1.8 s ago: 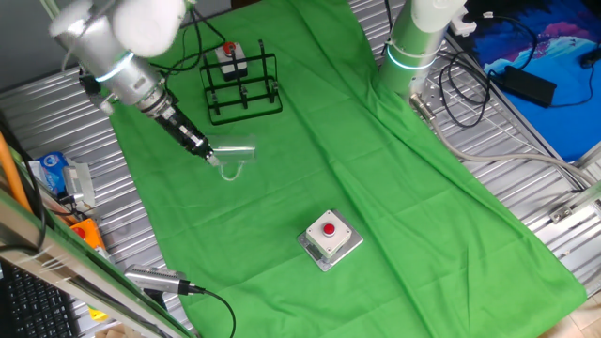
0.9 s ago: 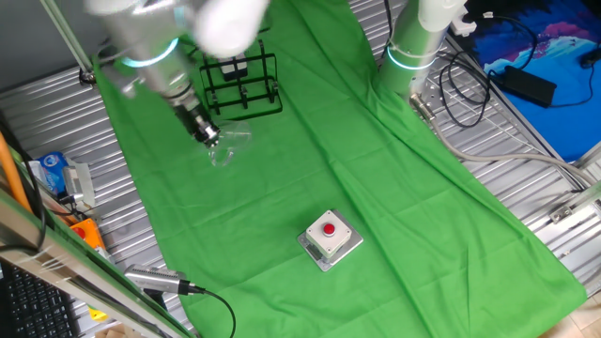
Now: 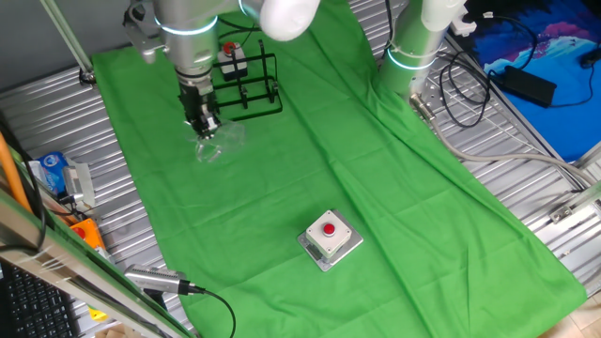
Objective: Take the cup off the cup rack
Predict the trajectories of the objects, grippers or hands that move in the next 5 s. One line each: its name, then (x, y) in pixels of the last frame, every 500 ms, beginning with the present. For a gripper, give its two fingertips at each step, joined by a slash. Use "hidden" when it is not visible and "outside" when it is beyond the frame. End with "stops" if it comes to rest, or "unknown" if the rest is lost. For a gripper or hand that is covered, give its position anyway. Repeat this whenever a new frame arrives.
clear plastic cup with handle: (220, 139) (209, 135) (205, 137) (202, 140) (198, 147) (194, 153) (192, 157) (192, 159) stops
gripper: (201, 141)/(200, 138) (195, 137)/(193, 135) (193, 139)/(191, 137) (190, 144)/(188, 142) (187, 148)/(185, 146) (183, 156)/(181, 154) (181, 159)/(180, 157) (181, 160)/(179, 158) (181, 162)/(179, 160) (181, 161)/(180, 159) (184, 166)/(177, 154)

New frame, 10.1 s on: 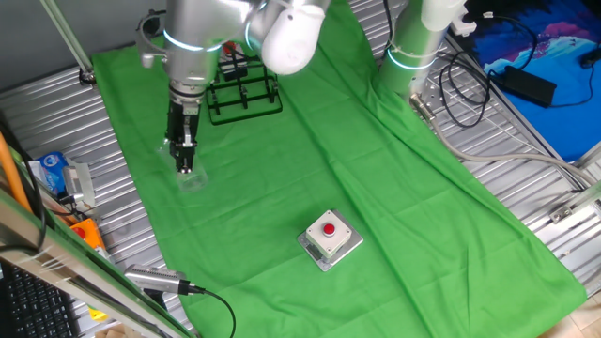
clear plastic cup with handle: (187, 166) (187, 166) (186, 165) (186, 165) (186, 165) (185, 164) (185, 164) (183, 162) (176, 154) (172, 149) (172, 149)
gripper: (181, 177)/(174, 154) (182, 177)/(174, 154) (181, 178)/(174, 153) (182, 176)/(169, 151) (182, 173)/(164, 149) (180, 167)/(166, 148) (176, 164)/(166, 149) (173, 158)/(168, 150) (171, 153)/(169, 150) stops

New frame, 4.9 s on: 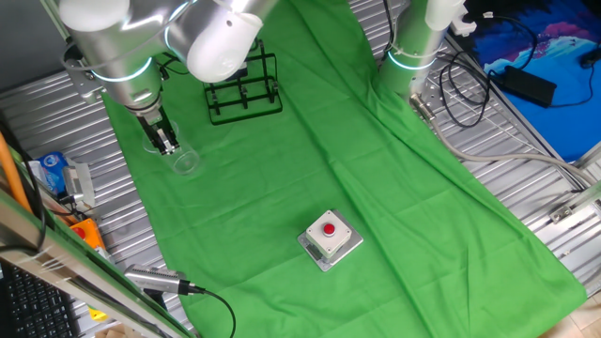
clear plastic cup with handle: (172, 149) (172, 149) (172, 149) (169, 125) (168, 126) (167, 127) (170, 134) (176, 145) (183, 155) (185, 156) (190, 157)
gripper: (171, 153)/(169, 150) (171, 153)/(169, 150) (171, 153)/(169, 149) (169, 126)/(169, 126) (169, 116)/(168, 115) (170, 123)/(169, 122) (173, 133)/(172, 133) (194, 133)/(193, 132) (182, 154)/(182, 153) stops

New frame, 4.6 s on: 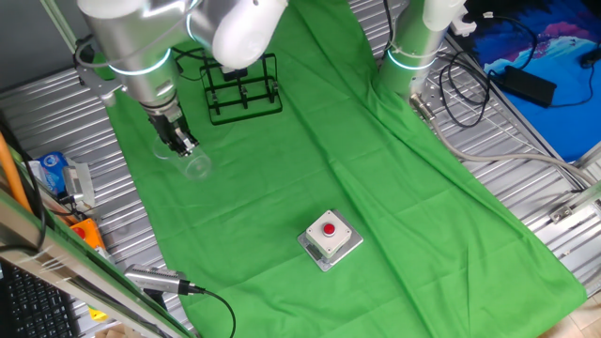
clear plastic cup with handle: (185, 157) (192, 158) (199, 158) (209, 164) (215, 173) (216, 182) stops
gripper: (185, 155)/(184, 154) (185, 155)/(184, 155) (201, 154)/(200, 153) (216, 164)/(215, 164) (222, 175)/(221, 175) (224, 182)/(223, 181) (223, 183)/(221, 183) (224, 185)/(220, 182) (232, 187)/(213, 176) (231, 177)/(197, 161) (220, 161)/(194, 152)

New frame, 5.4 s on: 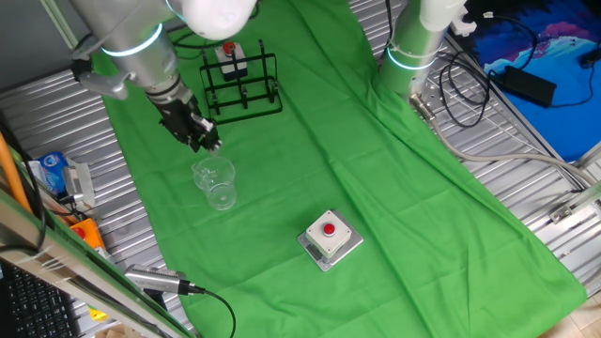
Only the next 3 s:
gripper: (216, 153)/(193, 147) (203, 146)/(199, 145) (202, 146)/(202, 146) (203, 146)/(203, 146) (203, 146)/(203, 146) (192, 138)/(192, 138) (162, 130)/(162, 130)

